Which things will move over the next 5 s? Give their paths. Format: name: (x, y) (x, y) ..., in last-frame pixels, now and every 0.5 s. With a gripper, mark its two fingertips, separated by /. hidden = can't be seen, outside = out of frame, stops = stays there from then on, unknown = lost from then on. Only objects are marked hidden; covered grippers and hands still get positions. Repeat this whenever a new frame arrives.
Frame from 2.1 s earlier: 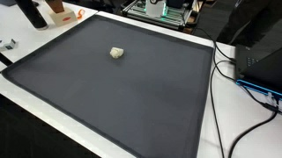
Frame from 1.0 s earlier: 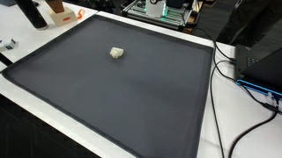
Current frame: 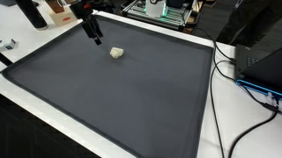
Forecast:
gripper: (101, 37)/(100, 44) (105, 43)/(102, 51) (105, 46)/(101, 55) (102, 48)/(100, 59) (104, 47)/(108, 59) (106, 47)/(116, 61) (106, 50)/(119, 62) (106, 51)/(122, 63) (112, 47)/(129, 56) (113, 38)/(132, 41) (105, 23)/(125, 25)

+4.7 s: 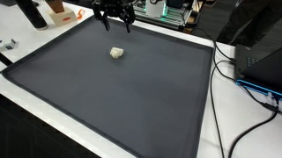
gripper: (109, 30)/(128, 32) (105, 23)/(125, 24) (112, 35)/(129, 37) (109, 46)/(125, 49) (109, 49)/(124, 52) (114, 52)/(120, 53) (116, 52)/(118, 53) (116, 52)/(118, 52) (112, 51)/(121, 53) (108, 49)/(125, 52) (105, 44)/(123, 47)

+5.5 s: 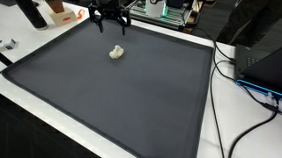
gripper: (103, 32)/(123, 34) (103, 26)/(122, 23) (104, 28)/(120, 21) (108, 32)/(120, 24) (111, 36)/(121, 29) (109, 39)/(117, 34) (106, 41)/(111, 39) (106, 43)/(107, 44) (108, 43)/(108, 49) (106, 44)/(108, 54) (105, 44)/(110, 55)

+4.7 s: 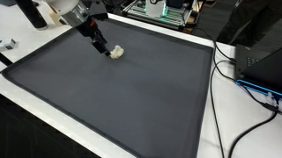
gripper: (105, 44)/(109, 54) (105, 44)/(112, 56) (104, 45)/(114, 58) (104, 47)/(118, 60) (105, 50)/(121, 62) (108, 53)/(124, 64) (110, 53)/(126, 63) (112, 49)/(129, 58) (114, 45)/(131, 54) (114, 41)/(133, 49) (113, 35)/(132, 43)

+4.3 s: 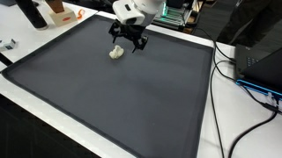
gripper: (114, 43)/(132, 51) (114, 38)/(133, 46) (111, 32)/(130, 40) (107, 24)/(123, 34) (106, 20)/(116, 31) (107, 18)/(116, 29) (111, 25)/(114, 38) (115, 35)/(116, 48) (114, 42)/(114, 55) (116, 44)/(115, 56) (117, 46)/(115, 57)

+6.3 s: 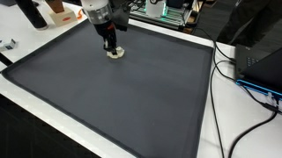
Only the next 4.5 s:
gripper: (116, 53)/(115, 54) (116, 52)/(115, 55) (117, 49)/(115, 58) (116, 46)/(114, 58) (109, 37)/(110, 48) (104, 26)/(109, 31) (108, 24)/(112, 21) (113, 26)/(115, 22) (116, 33)/(116, 31) (114, 37)/(111, 38)

